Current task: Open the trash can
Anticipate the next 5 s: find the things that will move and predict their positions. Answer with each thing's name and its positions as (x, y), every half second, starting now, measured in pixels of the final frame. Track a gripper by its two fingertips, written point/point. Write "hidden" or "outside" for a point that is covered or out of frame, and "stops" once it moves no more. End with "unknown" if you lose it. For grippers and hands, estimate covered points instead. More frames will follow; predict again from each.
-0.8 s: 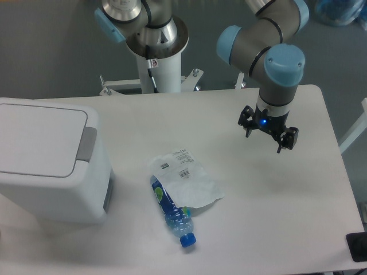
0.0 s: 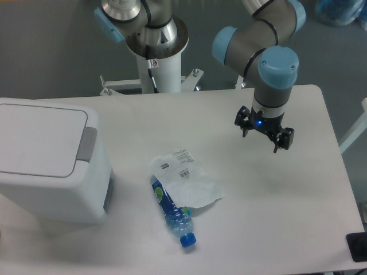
white trash can lid: (38, 140) (38, 140) (38, 140) (38, 140) (38, 140) (38, 140) (38, 140) (38, 140) (38, 140) (38, 140) (14, 110)
gripper: (277, 150)/(248, 136) (269, 152)/(238, 141) (235, 159)/(201, 148) (202, 163)/(162, 151) (164, 164)/(123, 146) (149, 165)/(108, 147) (137, 167)/(98, 149) (137, 168)/(98, 150) (134, 166)/(95, 148) (129, 165)/(89, 148) (128, 166)/(89, 149)

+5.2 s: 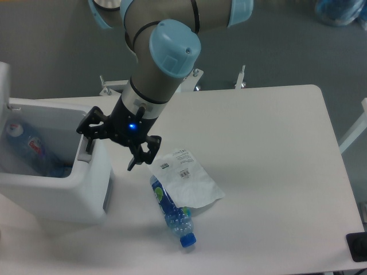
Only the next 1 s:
white trash can lid: (2, 95) (2, 113) (2, 113)
gripper: (128, 168)/(89, 151) (129, 168)/(89, 150) (150, 171)/(109, 155)

